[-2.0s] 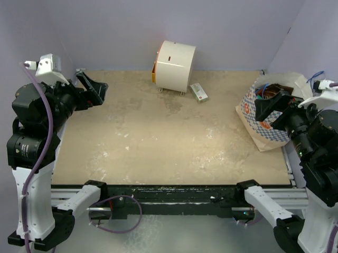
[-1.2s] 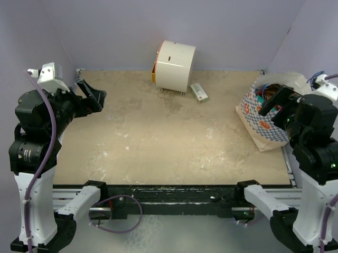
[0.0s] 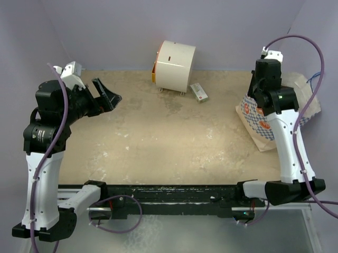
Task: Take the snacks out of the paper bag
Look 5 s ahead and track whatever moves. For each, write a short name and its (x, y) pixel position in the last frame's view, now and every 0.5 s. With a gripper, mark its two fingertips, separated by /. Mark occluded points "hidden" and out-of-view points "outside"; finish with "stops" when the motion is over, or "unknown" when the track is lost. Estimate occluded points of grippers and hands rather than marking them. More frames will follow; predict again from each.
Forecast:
blue checkered paper bag: (276, 111) (270, 112) (246, 119) (233, 120) (219, 122) (218, 122) (218, 122) (218, 122) (218, 122) (218, 122) (215, 122)
red Doritos bag: hidden hidden (223, 111) (213, 111) (203, 111) stops
teal snack packet: hidden (255, 111) (231, 118) (220, 119) (209, 120) stops
robot's left gripper: (103, 101)/(120, 97) (110, 87)/(127, 80) (117, 101)/(132, 90) (118, 105)/(130, 92) (127, 101)/(137, 88) (159, 104)/(171, 94) (165, 99)/(180, 94) (178, 102)/(193, 99) (181, 97)/(196, 95) (181, 98)/(184, 98) (174, 98)/(174, 98)
robot's right gripper: (258, 89)/(258, 89) (239, 95)/(239, 95) (203, 103)/(203, 103) (167, 98)/(167, 98) (171, 98)/(187, 95) (201, 96)/(223, 95) (227, 70)/(249, 78) (251, 68)/(270, 79) (230, 80)/(253, 90) (237, 92)/(263, 100) (236, 89)/(260, 96)

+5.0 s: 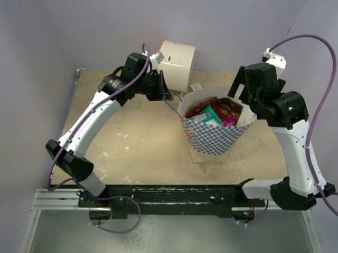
blue checkered paper bag: (214, 122) (203, 123) (200, 124) (199, 123) (198, 123) (196, 123) (203, 111) (198, 110) (194, 113) stops
brown Kettle chips bag: (224, 113) (213, 113) (210, 113) (207, 113) (207, 112) (206, 112) (211, 100) (201, 97) (199, 100) stops
red Doritos bag: (202, 111) (191, 112) (187, 112) (185, 112) (184, 112) (183, 112) (192, 103) (189, 106) (185, 110) stops
teal snack packet: (207, 120) (196, 121) (192, 121) (190, 121) (189, 121) (188, 121) (197, 113) (192, 117) (189, 121) stops
purple candy packet: (227, 127) (217, 127) (213, 126) (211, 126) (210, 126) (208, 126) (213, 115) (211, 117) (210, 120) stops
robot's left gripper: (173, 98)/(173, 98) (163, 102)/(163, 102) (160, 102)/(160, 102) (160, 101)/(160, 101) (163, 100)/(163, 100) (164, 101)/(164, 101) (172, 99)/(172, 99) (182, 114)/(182, 114) (154, 115)/(169, 112) (183, 107)/(191, 112) (191, 102)/(197, 109)
robot's right gripper: (236, 89)/(260, 97) (229, 100)/(250, 109) (240, 95)/(260, 105) (237, 91)/(247, 97) (230, 84)/(237, 90) (234, 84)/(234, 84) (238, 71)/(238, 71) (214, 66)/(214, 66) (212, 72)/(212, 72) stops

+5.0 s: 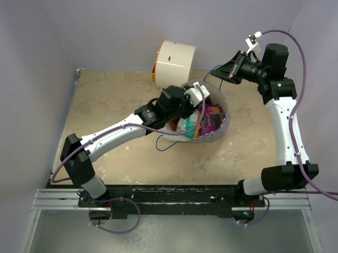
blue checkered paper bag: (195, 113) (195, 113) (196, 112) (196, 113) (195, 114) (193, 120) (194, 118) (197, 116) (195, 117) (195, 114) (196, 114)
brown Kettle chips bag: (199, 100) (199, 100) (199, 100) (199, 100) (199, 101) (200, 105) (190, 100) (157, 103) (128, 97) (111, 97) (128, 77)
red Doritos bag: (184, 112) (184, 112) (184, 112) (184, 113) (184, 114) (180, 120) (180, 119) (182, 117) stops
purple candy packet: (210, 120) (210, 120) (210, 119) (210, 119) (210, 120) (206, 126) (207, 126) (208, 124) stops
robot's left gripper: (189, 98)/(195, 106) (197, 92)/(201, 100) (193, 85)/(198, 98) (195, 89)/(197, 92) (196, 93)/(196, 93) (196, 94)/(196, 94) (191, 86)/(191, 86) (157, 70)/(157, 70) (114, 72)/(114, 72) (109, 79)/(109, 79) (116, 59)/(116, 59)
robot's right gripper: (211, 72)/(211, 72) (211, 71)/(211, 71) (211, 72)/(211, 72) (210, 72)/(210, 72) (211, 71)/(211, 71) (212, 69)/(212, 69) (214, 70)/(214, 70) (215, 72)/(215, 72) (216, 77)/(216, 77) (216, 81)/(216, 81) (216, 80)/(216, 80)

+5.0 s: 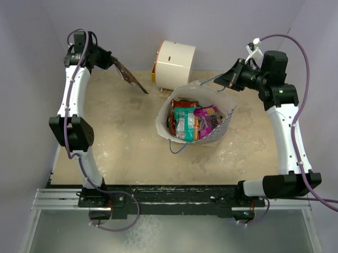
blue checkered paper bag: (196, 114) (196, 114) (196, 114) (195, 115) (192, 121) (190, 126) (191, 125) (191, 124) (192, 123) stops
brown Kettle chips bag: (128, 75) (128, 101) (125, 114) (124, 117) stops
purple candy packet: (208, 122) (208, 121) (208, 121) (208, 122) (207, 126) (207, 129) (207, 129) stops
robot's left gripper: (116, 59)/(116, 59) (113, 104)/(113, 104) (114, 133)/(115, 127) (111, 156)/(116, 141) (116, 101)/(127, 90) (172, 127)/(187, 130) (176, 137)/(188, 139) (172, 135)/(177, 136) (164, 129)/(169, 130) (166, 127)/(175, 128) (167, 126)/(169, 126)
robot's right gripper: (216, 80)/(216, 80) (215, 80)/(215, 80) (213, 83)/(213, 83) (210, 85)/(210, 85) (199, 92)/(199, 92) (199, 90)/(199, 90) (199, 91)/(199, 91) (200, 94)/(200, 94) stops

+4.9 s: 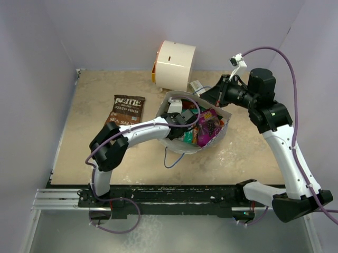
blue checkered paper bag: (192, 122) (193, 121) (193, 121) (194, 121) (195, 124) (195, 125) (195, 125) (199, 122) stops
red Doritos bag: (181, 114) (180, 116) (179, 117) (182, 110) (157, 85) (127, 79) (114, 74) (120, 79) (123, 101) (129, 110) (127, 111)
dark green snack bag: (192, 112) (192, 112) (192, 113) (191, 114) (191, 115) (192, 115) (192, 116) (195, 113) (198, 110) stops
robot's left gripper: (166, 127)/(170, 127) (176, 122)/(176, 122) (184, 120)/(184, 120) (190, 112)/(190, 112) (166, 81)/(166, 81) (128, 62)/(128, 62) (127, 66)/(127, 66) (129, 72)/(129, 72) (129, 98)/(129, 98) (128, 116)/(128, 116) (119, 122)/(119, 122)
robot's right gripper: (200, 95)/(200, 95) (203, 95)/(203, 95) (208, 90)/(208, 90) (213, 85)/(213, 85) (220, 87)/(220, 87) (221, 90)/(221, 90) (223, 89)/(223, 89) (226, 80)/(226, 80) (227, 80)/(227, 80) (227, 83)/(227, 83) (227, 84)/(227, 84)

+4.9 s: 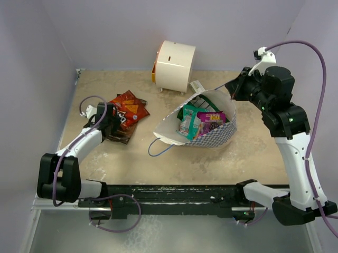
blue checkered paper bag: (200, 120) (200, 121) (200, 121) (203, 121) (200, 123) (195, 127) (192, 129) (193, 127) (195, 125) (205, 120) (203, 128)
red Doritos bag: (127, 110) (129, 115) (129, 117) (129, 118) (129, 118) (129, 118) (127, 117) stops
teal snack packet: (192, 122) (192, 122) (192, 122) (194, 120) (197, 118) (193, 120) (188, 123) (190, 122) (191, 122) (196, 123) (193, 125)
purple candy packet: (211, 124) (211, 124) (211, 124) (213, 124) (204, 125) (194, 130) (192, 134) (193, 132) (195, 131) (204, 127) (204, 135)
dark green snack bag: (199, 109) (199, 109) (199, 109) (203, 108) (203, 109) (197, 112) (192, 114) (195, 112) (198, 110) (204, 109) (197, 111)
robot's left gripper: (119, 122)/(119, 122) (120, 131)/(121, 128) (117, 151)/(125, 135) (116, 130)/(129, 117) (131, 122)/(146, 118) (133, 125)/(148, 123) (152, 138)/(164, 142) (147, 140)/(165, 144) (151, 154)/(162, 155) (179, 149)/(180, 149) (176, 151)/(184, 151)
robot's right gripper: (227, 84)/(227, 84) (226, 85)/(226, 85) (224, 87)/(224, 87) (236, 80)/(236, 80) (221, 75)/(221, 75) (199, 91)/(199, 91) (205, 105)/(205, 105) (215, 99)/(215, 99) (216, 93)/(216, 93) (220, 67)/(220, 67) (204, 94)/(204, 94)

